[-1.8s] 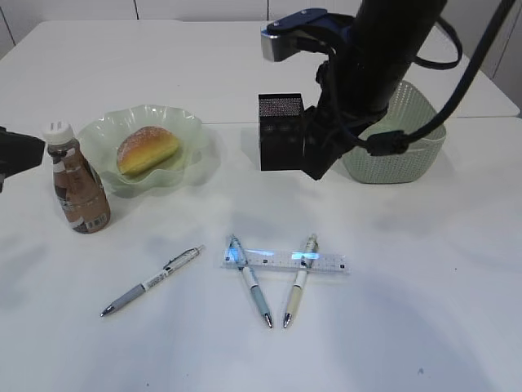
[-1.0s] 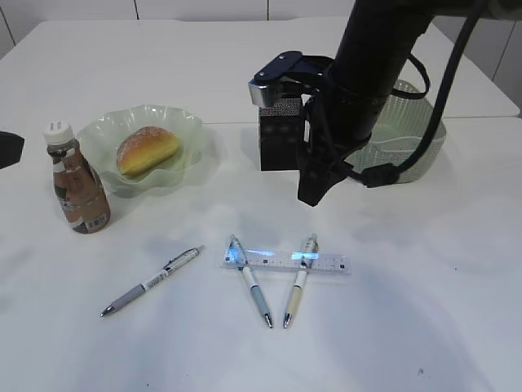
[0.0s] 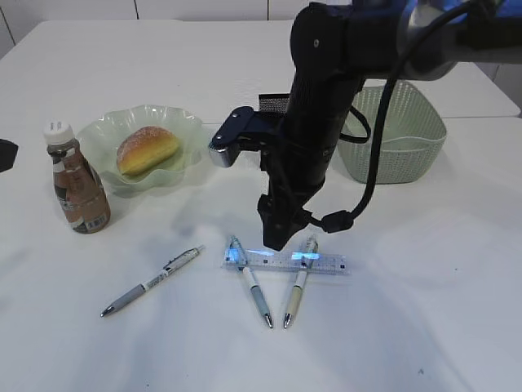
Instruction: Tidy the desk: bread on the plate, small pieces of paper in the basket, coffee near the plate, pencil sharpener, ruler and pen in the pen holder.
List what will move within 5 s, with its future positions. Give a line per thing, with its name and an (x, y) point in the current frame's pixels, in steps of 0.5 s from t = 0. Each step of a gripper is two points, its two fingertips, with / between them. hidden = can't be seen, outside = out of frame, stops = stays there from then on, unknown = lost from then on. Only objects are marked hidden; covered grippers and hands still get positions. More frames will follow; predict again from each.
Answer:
clear plastic ruler: (285, 261) (285, 261) (285, 261) (285, 261) (285, 261) (285, 261) (285, 259) (276, 243) (263, 223) (252, 207) (246, 198)
robot's left gripper: outside/(6, 153) outside/(4, 158) outside/(2, 162) stops
robot's right gripper: (274, 242)/(284, 212) (271, 256)/(278, 225) (270, 266)/(274, 235) (275, 276)/(279, 245) (276, 277)/(279, 246) (276, 278)/(279, 247) (280, 271)/(281, 253) (277, 263)/(279, 246) (270, 251)/(272, 235) (241, 208)/(247, 194) (236, 204)/(246, 191)

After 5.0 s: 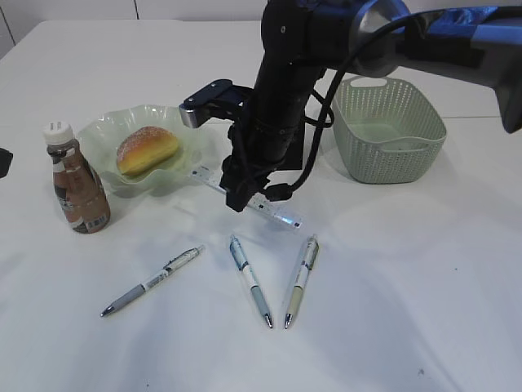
clear plastic ruler: (245, 198) (248, 163) (245, 131) (266, 87) (266, 44) (265, 36) (267, 49) (269, 63) (275, 75) (279, 80) (280, 80)
robot's left gripper: outside/(1, 162) outside/(1, 162) outside/(2, 158) outside/(4, 154) outside/(8, 142) outside/(11, 131) outside/(9, 128) outside/(7, 126) outside/(7, 126) outside/(24, 142) (5, 117)/(31, 131)
robot's right gripper: (236, 204)/(247, 191) (236, 172)/(251, 161) (234, 131)/(252, 124) (259, 92)/(278, 90) (256, 43)/(275, 39) (258, 36)/(276, 31) (264, 41)/(281, 37) (262, 52)/(279, 48) (266, 67)/(283, 63) (275, 74)/(292, 71) (275, 74)/(292, 70)

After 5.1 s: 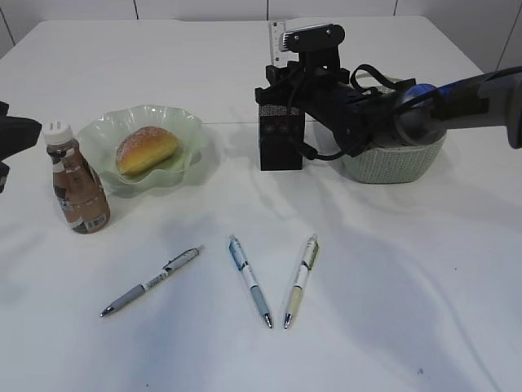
clear plastic ruler: (280, 80) (280, 84) (286, 109) (288, 117) stops
robot's left gripper: (5, 117)/(31, 131) (5, 117)/(31, 131) (6, 114)/(32, 128) (6, 114)/(32, 128) (7, 114)/(32, 128) (9, 122)/(35, 134) outside/(21, 174) outside outside outside/(29, 183) outside/(2, 169)
robot's right gripper: (275, 74)/(292, 70) (276, 79)/(293, 75) (275, 86)/(299, 82) (276, 68)/(303, 65) (284, 42)/(312, 39) (299, 26)/(331, 25) (310, 56)/(344, 58) (310, 94)/(346, 98) (315, 107)/(352, 112) (319, 116)/(357, 122) (316, 139)/(354, 149)

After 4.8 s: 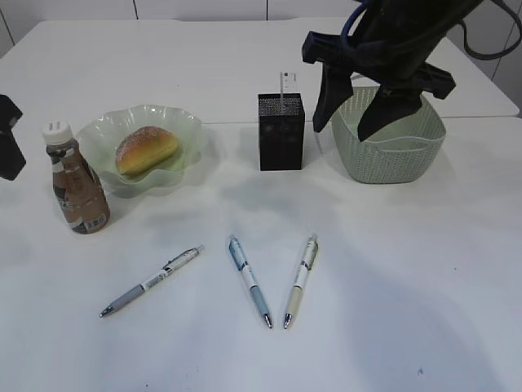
robot's left gripper: outside/(13, 168) outside outside outside outside outside outside outside outside stops
robot's right gripper: (317, 124)/(356, 133) (307, 153)/(345, 164) (319, 164)/(358, 174) (317, 217)/(356, 224) (302, 234)/(339, 246) (304, 241)/(340, 253) (301, 251)/(335, 263) (290, 250)/(323, 263) (287, 257)/(320, 269) (287, 259)/(320, 271) (294, 264)/(328, 274)

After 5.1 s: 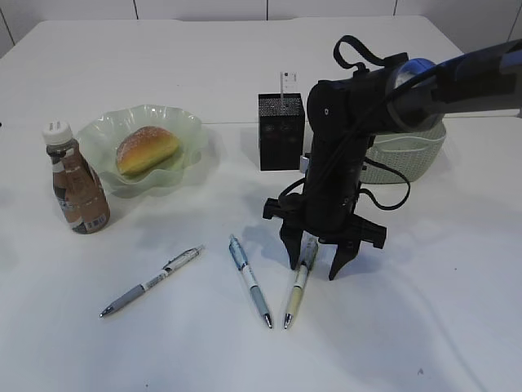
white pen with cream grip: (300, 281) (300, 281) (307, 281) (313, 281) (314, 274) (309, 255) (303, 236) (297, 208) (290, 163) (281, 129) (268, 88)
robot's right gripper: (294, 265)/(329, 275) (296, 267)/(331, 277) (307, 269)/(326, 274) (313, 269)/(324, 271) (314, 270)/(324, 271) (316, 268)/(325, 268) (294, 224)/(303, 223) (286, 205)/(294, 204) (283, 151)/(291, 150) (281, 125)/(289, 123) (266, 82)/(274, 80)

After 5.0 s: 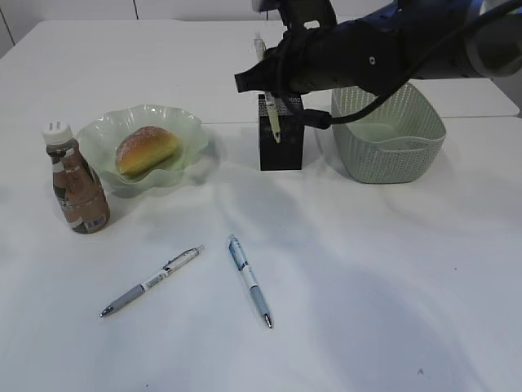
white pen with cream grip: (268, 88) (263, 63) (269, 47) (279, 54) (278, 70) (279, 76) (279, 82) (274, 108) (271, 122) stops
robot's right gripper: (266, 82)/(274, 80) (271, 49)/(278, 47) (272, 42)/(279, 41) (282, 42)/(289, 40) (282, 58)/(288, 56) (284, 65)/(290, 63) (284, 70)/(291, 69) (278, 72)/(297, 68) (282, 67)/(302, 63) (285, 67)/(307, 62) (293, 136)/(317, 135)

